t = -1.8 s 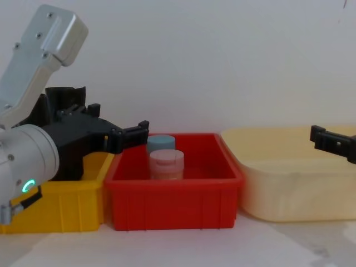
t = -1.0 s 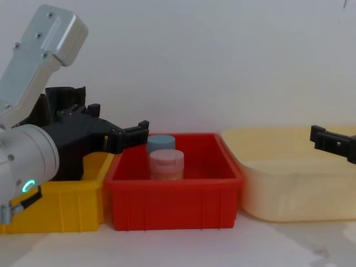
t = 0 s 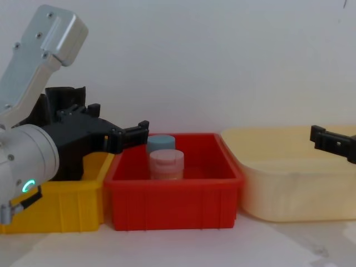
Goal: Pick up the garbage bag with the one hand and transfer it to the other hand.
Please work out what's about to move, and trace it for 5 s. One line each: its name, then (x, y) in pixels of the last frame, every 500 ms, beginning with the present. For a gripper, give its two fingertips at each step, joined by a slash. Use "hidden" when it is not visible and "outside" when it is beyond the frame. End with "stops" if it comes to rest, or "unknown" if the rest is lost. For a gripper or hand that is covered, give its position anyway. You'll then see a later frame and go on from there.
black garbage bag roll: (34, 155) (34, 155) (34, 155) (34, 155) (34, 155) (34, 155) (34, 155) (34, 154) (29, 153) (26, 152) (39, 125)
robot's left gripper: (103, 110)/(149, 130) (103, 110)/(149, 130) (95, 109)/(142, 129) (60, 112)/(109, 130) (13, 121)/(63, 137) outside/(43, 150) (6, 127)/(53, 144) (9, 118)/(55, 136) (13, 116)/(51, 132) (18, 117)/(45, 128) (25, 103)/(48, 114)

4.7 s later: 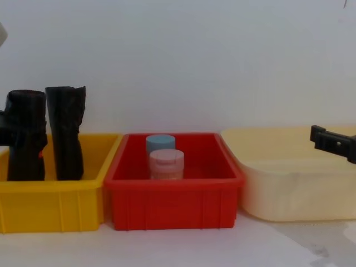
black garbage bag roll: (26, 151) (48, 108) (69, 64) (105, 48) (142, 52) (172, 60) (196, 67) (211, 70) (220, 68) (222, 66) (224, 65)
robot's left gripper: (20, 116)/(45, 127) (29, 85)/(52, 95) (54, 27)/(77, 36) (97, 18)/(118, 25) (137, 26)/(156, 33) (168, 32)/(186, 38) (192, 39)/(210, 45) (208, 42)/(225, 47) (216, 41)/(234, 44) (218, 38)/(236, 41) (218, 38)/(237, 40)
robot's right gripper: (311, 124)/outside (311, 124)/outside (310, 124)/outside (289, 128)/(335, 119) (262, 116)/(302, 104) (246, 100)/(283, 91) (232, 95)/(269, 88) (219, 95)/(255, 88) (206, 95)/(242, 89) (198, 96)/(231, 91) (203, 95)/(221, 92)

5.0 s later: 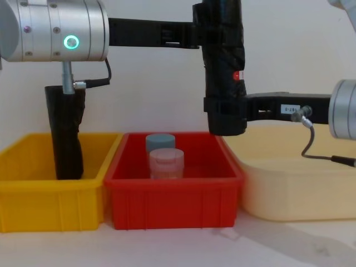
black garbage bag roll: (224, 65) (243, 63) (262, 61) (288, 100) (300, 158) (311, 172) stops
robot's left gripper: (218, 38)/(237, 40) (212, 36)/(244, 41) (191, 35)/(226, 38) (147, 35)/(182, 38) (123, 34)/(159, 37) (115, 33)/(151, 37) (113, 33)/(149, 37) stops
robot's right gripper: (203, 95)/(221, 92) (206, 93)/(223, 90) (234, 86)/(252, 85) (277, 99)/(297, 100) (288, 104)/(325, 106) (292, 105)/(330, 108) (262, 110)/(299, 109) (233, 106)/(269, 102) (204, 118)/(239, 111) (180, 130)/(215, 122) (163, 134)/(197, 127)

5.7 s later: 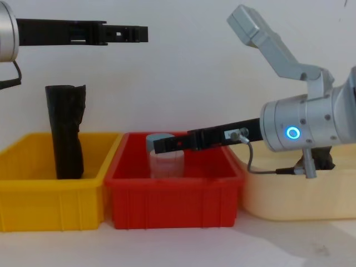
robot's right gripper: (150, 140)/(185, 134) (142, 147)/(176, 140) (141, 145)/(168, 140) (147, 138)/(169, 135) (155, 123)/(177, 121) (156, 120)/(181, 119) (142, 131)/(177, 128) (133, 142)/(168, 136) (137, 133)/(172, 127) (137, 132)/(172, 126) (137, 145)/(172, 137)

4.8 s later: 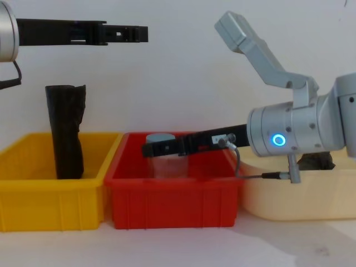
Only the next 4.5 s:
pink-lidded toothpick jar: (171, 180) (171, 180) (167, 172) (184, 149) (201, 125) (223, 125) (251, 160) (255, 168) (254, 170) (253, 171)
robot's right gripper: (138, 138)/(172, 131) (137, 153)/(170, 143) (142, 147)/(165, 140) (145, 136)/(167, 130) (153, 120)/(175, 116) (197, 74)/(219, 74) (246, 58)/(268, 61) (268, 62)/(301, 67) (272, 60)/(308, 64) (266, 64)/(304, 66)

